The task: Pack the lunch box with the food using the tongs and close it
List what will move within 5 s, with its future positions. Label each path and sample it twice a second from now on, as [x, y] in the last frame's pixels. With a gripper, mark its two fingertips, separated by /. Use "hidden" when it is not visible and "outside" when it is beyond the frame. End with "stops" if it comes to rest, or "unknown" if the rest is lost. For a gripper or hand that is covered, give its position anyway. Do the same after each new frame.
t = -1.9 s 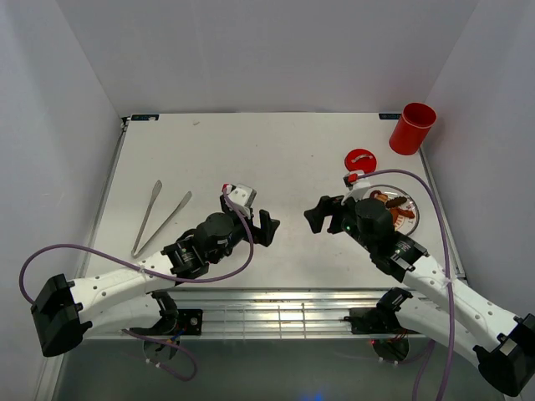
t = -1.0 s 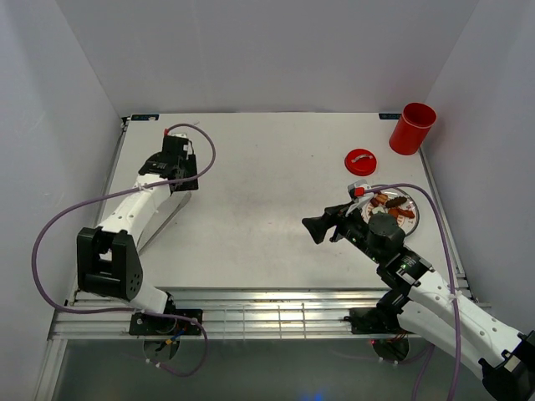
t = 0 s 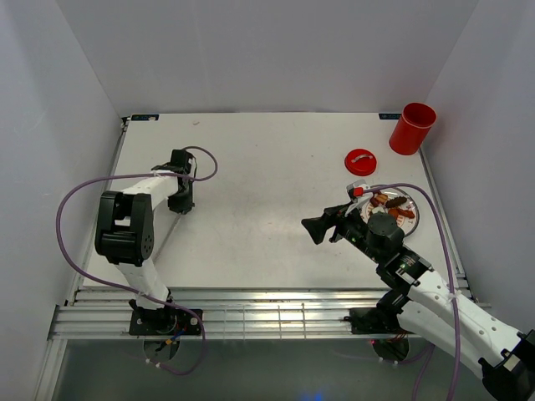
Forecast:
metal tongs: [157, 222] [227, 209] [265, 206] [265, 206] [265, 206] [264, 207] [262, 207] [260, 206] [267, 212] [293, 194] [342, 178]
robot's left gripper: [179, 211]/[184, 211] [239, 185]/[240, 185] [274, 187]/[277, 186] [257, 164]/[282, 160] [194, 193]/[215, 180] [198, 204]/[216, 193] [206, 207]/[224, 199] [197, 204]/[215, 197] [201, 207]/[219, 199] [222, 218]/[242, 214] [218, 211]/[240, 209]
robot's right gripper: [303, 219]/[322, 209] [302, 220]/[322, 210] [299, 223]/[319, 213] [296, 220]/[318, 214] [263, 211]/[284, 205] [257, 216]/[278, 209] [253, 215]/[273, 207] [250, 212]/[272, 205] [256, 212]/[272, 207] [280, 200]/[292, 195] [331, 181]/[344, 179]

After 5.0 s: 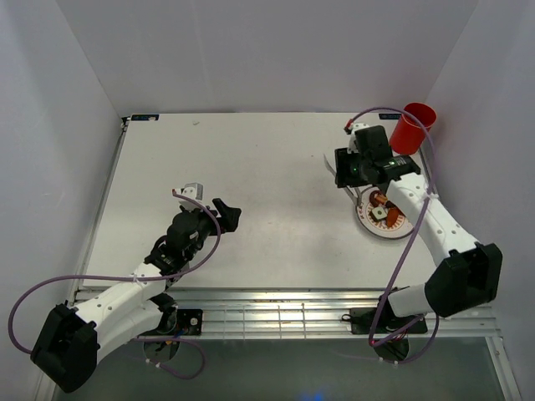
metal tongs: [345, 178] [378, 191] [383, 211] [384, 222] [384, 225] [382, 226] [382, 226] [383, 225] [386, 212] [395, 182] [416, 121]
white sushi roll piece: [379, 214] [379, 214] hidden hidden hidden hidden hidden [379, 211] [382, 194] [384, 181] hidden
robot's right gripper: [335, 181]/[349, 179] [370, 191]/[383, 194] [375, 214]/[387, 217] [373, 224]/[387, 228] [373, 228]/[390, 232] [370, 228]/[387, 233] [372, 228]/[385, 232] [372, 228]/[384, 231] [376, 224]/[387, 227] [386, 177]/[398, 181] [415, 109]/[427, 114]

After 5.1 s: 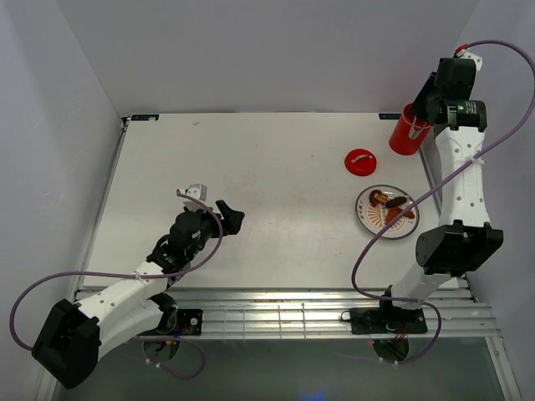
metal tongs: [419, 114] [417, 116] [411, 124] [411, 124] [414, 140] [399, 206] [387, 222] [383, 219] stops
robot's right gripper: [418, 108]/[429, 113] [414, 115]/[425, 119] [406, 125]/[420, 131] [406, 123]/[419, 128] [406, 137]/[419, 142] [392, 204]/[404, 209] [378, 220]/[390, 224] [374, 219]/[386, 222] stops

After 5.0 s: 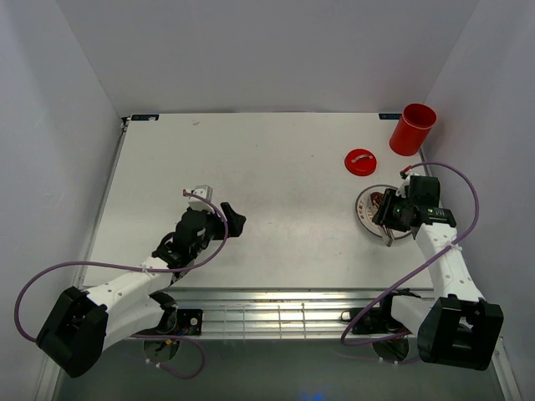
metal tongs: [382, 218] [381, 222] [383, 214] [405, 150] [417, 120] [415, 125] [414, 129] [414, 148] [400, 199] [396, 210] [393, 212]
curled dark red food piece: [376, 199] [376, 200] [375, 191] [404, 126] [422, 94] hidden hidden hidden hidden hidden hidden
robot's right gripper: [374, 219]/[383, 222] [373, 222]/[381, 225] [376, 214]/[381, 215] [406, 139]/[411, 141] [414, 118]/[419, 120] [411, 127]/[417, 129] [408, 131]/[417, 134] [412, 144]/[421, 148] [395, 200]/[403, 206] [394, 203]/[403, 211] [393, 203]/[402, 212]

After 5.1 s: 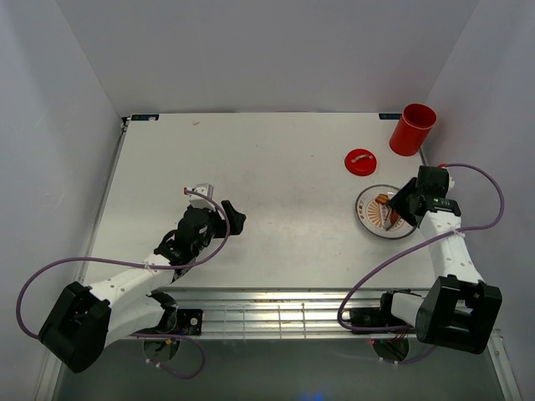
metal tongs: [393, 212] [392, 212] [394, 210] [394, 209] [391, 212] [389, 212] [391, 211] [392, 210] [394, 210] [402, 195] [421, 147]
dark brown spiky food piece: [396, 202] [396, 202] [396, 202] [396, 202] hidden hidden hidden hidden [396, 200] [401, 183] [423, 131]
robot's right gripper: [392, 205]/[401, 214] [390, 206]/[400, 214] [394, 202]/[404, 211] [392, 205]/[403, 213] [388, 205]/[397, 213] [385, 206]/[396, 214] [386, 207]/[396, 214] [388, 207]/[397, 214] [389, 208]/[395, 213] [397, 192]/[403, 196] [426, 136]/[433, 139]

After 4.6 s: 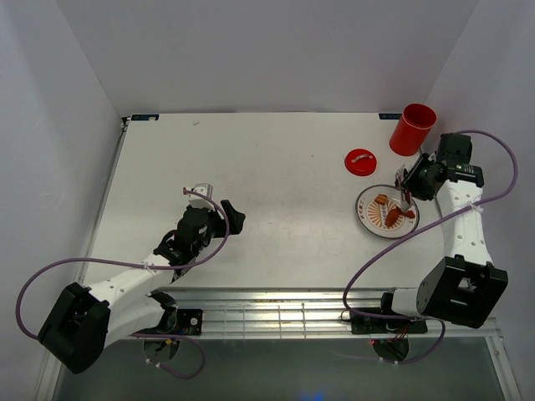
metal tongs: [405, 189] [425, 138] [432, 119] [428, 123] [425, 127] [414, 162] [399, 207] [397, 218] [394, 230] stops
dark brown spiky food piece: [404, 176] [428, 120] hidden hidden hidden hidden hidden hidden hidden hidden hidden
robot's right gripper: [400, 188]/[406, 191] [428, 129]/[435, 133] [423, 119]/[428, 122] [416, 126]/[423, 129] [417, 123]/[426, 128] [408, 163]/[417, 169] [390, 210]/[399, 217] [390, 216]/[400, 224] [386, 230]/[396, 238] stops

